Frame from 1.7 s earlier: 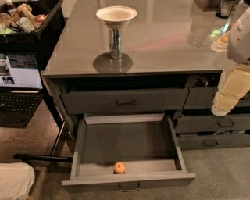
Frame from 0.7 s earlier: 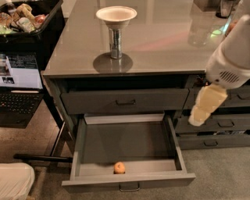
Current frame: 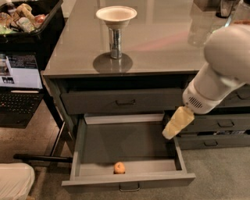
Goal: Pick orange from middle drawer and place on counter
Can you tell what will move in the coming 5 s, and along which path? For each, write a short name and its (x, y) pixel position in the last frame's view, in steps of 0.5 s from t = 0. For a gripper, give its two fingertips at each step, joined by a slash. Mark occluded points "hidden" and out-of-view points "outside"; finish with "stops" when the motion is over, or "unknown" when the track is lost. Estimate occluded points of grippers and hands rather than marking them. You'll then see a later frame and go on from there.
robot gripper with yellow fingers: (166, 137)/(189, 102) (149, 142)/(177, 114) (132, 148)/(165, 127) (126, 149)/(163, 133) (120, 150)/(160, 139) (112, 152)/(154, 147) (104, 158)/(145, 158) (99, 163)/(138, 166) (98, 164)/(135, 170) (98, 165)/(134, 172) (100, 169)/(130, 173)

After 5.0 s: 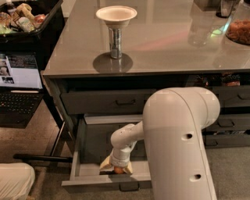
orange: (119, 169) (117, 168) (114, 165) (111, 160) (109, 146) (114, 129) (129, 112) (140, 93) (147, 72) (153, 52) (156, 43)
robot gripper with yellow fingers: (100, 169)/(130, 173) (107, 166)/(125, 170) (107, 163)/(121, 166) (104, 158)/(118, 162) (103, 144)/(116, 149) (109, 126)/(122, 132) (124, 109)/(136, 114) (134, 91)/(146, 95) (141, 71)/(155, 74) (147, 50)/(162, 54) (150, 40)/(166, 46)

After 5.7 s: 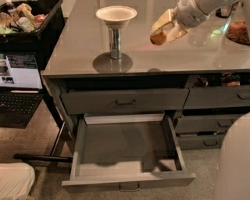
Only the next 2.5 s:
orange: (158, 37) (159, 42) (160, 50) (159, 54) (159, 57) (159, 59)
robot gripper with yellow fingers: (152, 34)/(168, 41) (153, 38)/(168, 46) (153, 46)/(168, 55) (153, 49)/(168, 58) (152, 52)/(167, 62) (152, 54)/(167, 64)

